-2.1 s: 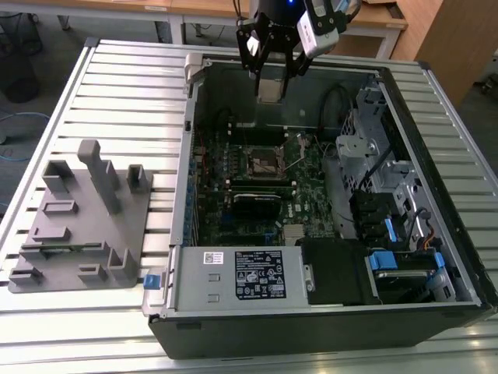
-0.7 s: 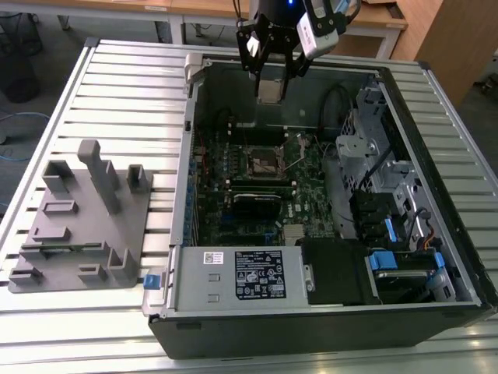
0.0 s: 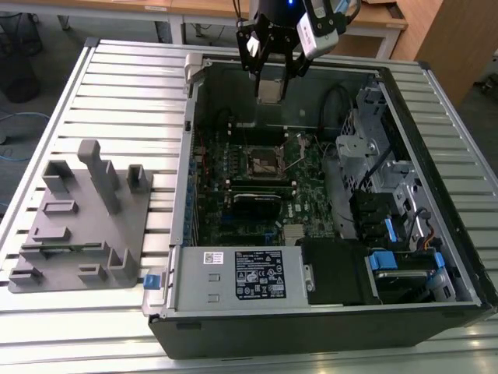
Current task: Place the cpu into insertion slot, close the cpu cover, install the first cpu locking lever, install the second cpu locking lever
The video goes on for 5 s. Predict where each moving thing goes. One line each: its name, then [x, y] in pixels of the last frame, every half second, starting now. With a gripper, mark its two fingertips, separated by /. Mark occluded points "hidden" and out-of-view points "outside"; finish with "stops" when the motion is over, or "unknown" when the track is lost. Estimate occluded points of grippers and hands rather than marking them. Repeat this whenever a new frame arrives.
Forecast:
square silver CPU: [269, 92] [269, 95] [268, 100] [268, 103] [267, 106] [267, 109] [267, 110] [267, 110] [267, 112] [266, 114] [266, 116]
black two-finger gripper: [256, 95]/[282, 97] [256, 98]/[282, 100] [255, 102]/[282, 104] [255, 105]/[281, 107] [254, 108]/[281, 110] [254, 111]/[280, 113] [254, 112]/[280, 113] [254, 112]/[280, 114] [254, 114]/[280, 115] [254, 116]/[279, 118] [254, 118]/[279, 119]

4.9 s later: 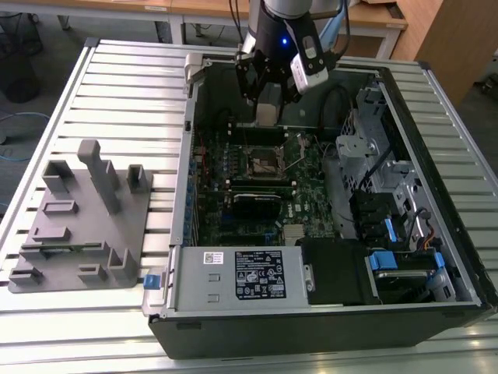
square silver CPU: [266, 115] [266, 116] [266, 117] [265, 118] [265, 118] [265, 118] [265, 119] [265, 119] [265, 120] [265, 122] [265, 126]
black two-finger gripper: [254, 118]/[279, 119] [254, 119]/[279, 120] [254, 119]/[279, 121] [254, 120]/[279, 122] [253, 120]/[278, 122] [253, 121]/[278, 122] [253, 121]/[278, 123] [253, 122]/[278, 123] [253, 122]/[278, 123] [253, 124]/[278, 126] [253, 128]/[278, 129]

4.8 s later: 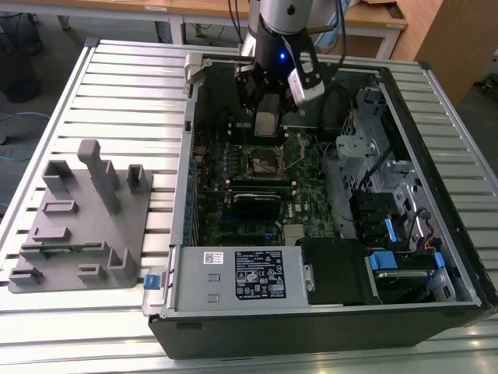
square silver CPU: [265, 124] [265, 128] [264, 132] [264, 133] [264, 135] [264, 136] [264, 136] [264, 136] [264, 137] stops
black two-finger gripper: [253, 126]/[278, 128] [252, 130]/[277, 132] [252, 133]/[277, 135] [252, 135]/[277, 137] [252, 137]/[276, 138] [252, 137]/[276, 139] stops

